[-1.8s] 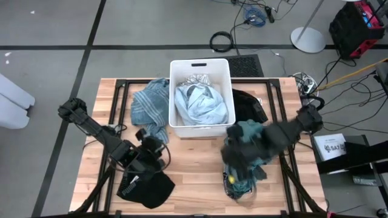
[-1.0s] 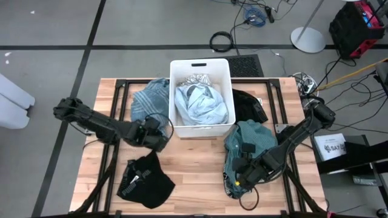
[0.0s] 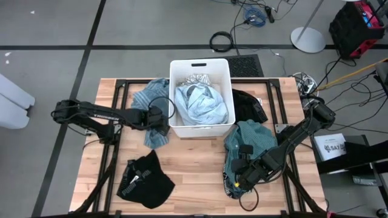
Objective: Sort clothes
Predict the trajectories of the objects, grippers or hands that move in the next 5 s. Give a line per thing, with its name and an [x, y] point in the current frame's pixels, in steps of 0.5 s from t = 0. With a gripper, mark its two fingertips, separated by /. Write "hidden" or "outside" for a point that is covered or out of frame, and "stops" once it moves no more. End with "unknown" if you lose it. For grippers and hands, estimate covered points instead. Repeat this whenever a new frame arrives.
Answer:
blue striped towel: [152, 111] [152, 111] [153, 112] [164, 127] [162, 147] [161, 150] [158, 159] [156, 164] stops
white laundry bin: [201, 99] [201, 99] [201, 99] [203, 101] [204, 107] [202, 106] [194, 104] [187, 100] [182, 97] stops
robot's left gripper: [157, 120]/[161, 123] [159, 123]/[159, 123] [166, 126]/[166, 126] [153, 123]/[153, 123] [152, 140]/[152, 140] [153, 186]/[153, 186] [142, 205]/[142, 205] [145, 205]/[145, 205] stops
robot's right gripper: [236, 171]/[236, 164] [236, 171]/[236, 164] [239, 169]/[239, 162] [236, 171]/[236, 164] [225, 168]/[225, 160] [209, 157]/[209, 150] [200, 138]/[201, 131] [213, 122]/[216, 116] [225, 120]/[229, 115] [206, 152]/[207, 145] [200, 134]/[202, 127]

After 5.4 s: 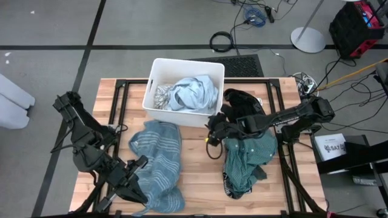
blue striped towel: [158, 167] [158, 167] [158, 167] [159, 166] [159, 166] [160, 166] [176, 163] [198, 154] [199, 149] [196, 156] [191, 155]
robot's left gripper: [147, 204]/[147, 204] [147, 204]/[147, 204] [156, 202]/[156, 202] [156, 203]/[156, 203] [157, 202]/[157, 202] [157, 202]/[156, 202] [151, 183]/[151, 184] [159, 143]/[159, 143] [165, 152]/[165, 153] [173, 174]/[173, 175] [163, 151]/[163, 151]
robot's right gripper: [205, 123]/[208, 117] [206, 128]/[208, 122] [200, 164]/[200, 157] [184, 176]/[183, 168] [177, 182]/[176, 174] [172, 172]/[172, 171] [193, 138]/[193, 138] [230, 106]/[230, 106] [221, 126]/[221, 126] [217, 124]/[217, 124] [204, 130]/[204, 130]

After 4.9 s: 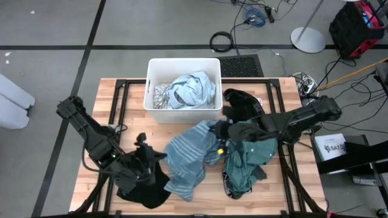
blue striped towel: [192, 155] [187, 154] [188, 155] [188, 155] [189, 155] [189, 155] [191, 156] [200, 163] [203, 170] [201, 169] [200, 169]
robot's left gripper: [167, 155]/[167, 155] [151, 150]/[151, 151] [161, 158]/[163, 165] [193, 171]/[194, 179] [200, 176]/[199, 183] [198, 176]/[197, 183] [195, 181]/[195, 181] [193, 181]/[193, 181] [189, 172]/[189, 172] [189, 168]/[189, 168] [189, 168]/[189, 168]
robot's right gripper: [206, 128]/[206, 128] [199, 136]/[199, 136] [200, 133]/[200, 133] [201, 138]/[201, 138] [203, 138]/[203, 138] [203, 138]/[203, 138] [206, 138]/[206, 138] [220, 144]/[220, 143] [229, 160]/[226, 151] [228, 191]/[225, 181] [221, 210]/[218, 201]

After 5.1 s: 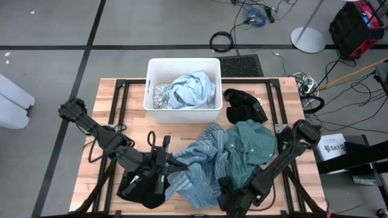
blue striped towel: [200, 169] [199, 168] [200, 168] [200, 168] [198, 154] [194, 130] [184, 106] [193, 138] [197, 173] [195, 175] [192, 165]
robot's left gripper: [189, 168]/[189, 168] [190, 166]/[190, 166] [189, 167]/[189, 167] [177, 166]/[177, 166] [152, 150]/[152, 150] [135, 102]/[135, 102] [108, 75]/[108, 75] [143, 139]/[143, 139] [160, 202]/[160, 202] [165, 191]/[165, 191] [163, 157]/[163, 157]
robot's right gripper: [222, 210]/[218, 201] [216, 199]/[216, 191] [216, 194]/[216, 194] [230, 178]/[230, 178] [258, 145]/[258, 145] [266, 95]/[266, 95] [252, 51]/[252, 51] [242, 101]/[242, 101] [239, 154]/[239, 154] [228, 140]/[228, 140] [218, 134]/[218, 134]

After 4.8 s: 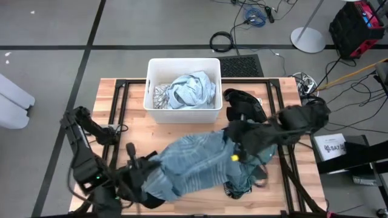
blue striped towel: [193, 165] [190, 165] [189, 166] [187, 167] [187, 167] [185, 165] [183, 162] [171, 169] [169, 169] [192, 152] [191, 153]
black Puma boxer shorts: [145, 181] [145, 181] [145, 181] [145, 181] [145, 181] [145, 181] [145, 181] [145, 181] [145, 181] [169, 170] [167, 171]
robot's left gripper: [162, 163]/[162, 163] [164, 159]/[164, 159] [169, 157]/[169, 157] [175, 154]/[176, 160] [176, 147]/[177, 156] [174, 138]/[175, 147] [172, 137]/[174, 146] [165, 131]/[167, 140] stops
robot's right gripper: [222, 130]/[222, 130] [213, 144]/[213, 144] [215, 138]/[215, 138] [216, 141]/[216, 137] [213, 142]/[213, 133] [210, 137]/[210, 136] [202, 137]/[202, 137] [174, 159]/[174, 159] [171, 172]/[171, 172] [196, 156]/[196, 155] [190, 156]/[190, 156]

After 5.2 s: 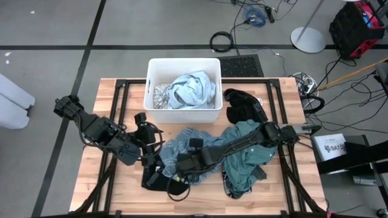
blue striped towel: [191, 153] [191, 153] [191, 153] [191, 152] [191, 151] [192, 151] [193, 149] [193, 148] [193, 148] [194, 147] [195, 143]
black Puma boxer shorts: [166, 172] [166, 172] [166, 172] [166, 172] [168, 172] [169, 172] [172, 171] [177, 170] [176, 168] [173, 163] [165, 159]
robot's left gripper: [163, 132]/[165, 141] [163, 132]/[165, 142] [163, 132]/[164, 141] [162, 134]/[164, 143] [162, 136]/[163, 145] [162, 136]/[163, 145] [161, 139]/[163, 148] [166, 172]/[168, 180] [174, 173]/[176, 180] [161, 171]/[161, 171] [148, 167]/[148, 167]
robot's right gripper: [188, 159]/[188, 158] [189, 161]/[190, 152] [183, 172]/[184, 163] [184, 177]/[186, 168] [188, 179]/[189, 170] [189, 174]/[189, 173] [190, 162]/[190, 161] [192, 159]/[192, 158] [191, 158]/[191, 157] [193, 157]/[193, 156] [200, 149]/[200, 148]

